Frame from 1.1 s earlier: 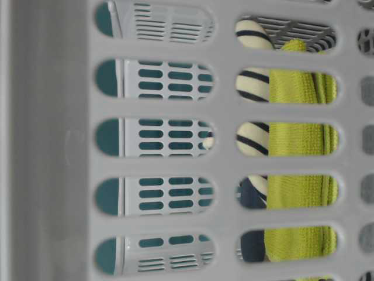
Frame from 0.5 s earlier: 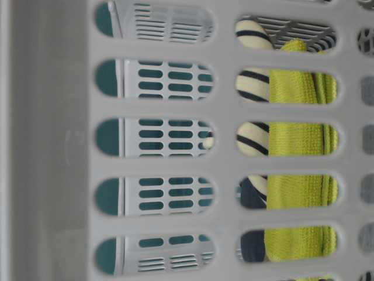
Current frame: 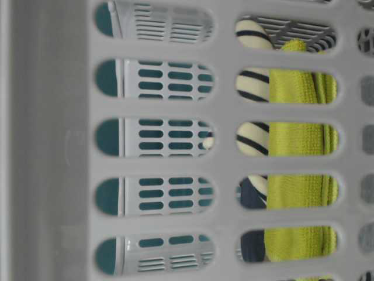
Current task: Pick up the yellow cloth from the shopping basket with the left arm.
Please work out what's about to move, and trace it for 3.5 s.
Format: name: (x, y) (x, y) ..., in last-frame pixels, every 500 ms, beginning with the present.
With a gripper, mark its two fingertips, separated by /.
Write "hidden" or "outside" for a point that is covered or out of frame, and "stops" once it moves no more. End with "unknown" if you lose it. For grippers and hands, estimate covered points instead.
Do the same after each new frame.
yellow cloth: (302, 160) (302, 160) (301, 162) (224, 164) (111, 167) hidden hidden hidden
black robot gripper: outside (210, 145)/(196, 138) (322, 151)/(302, 148) (246, 148)/(239, 148) (127, 145)/(122, 145) outside outside outside

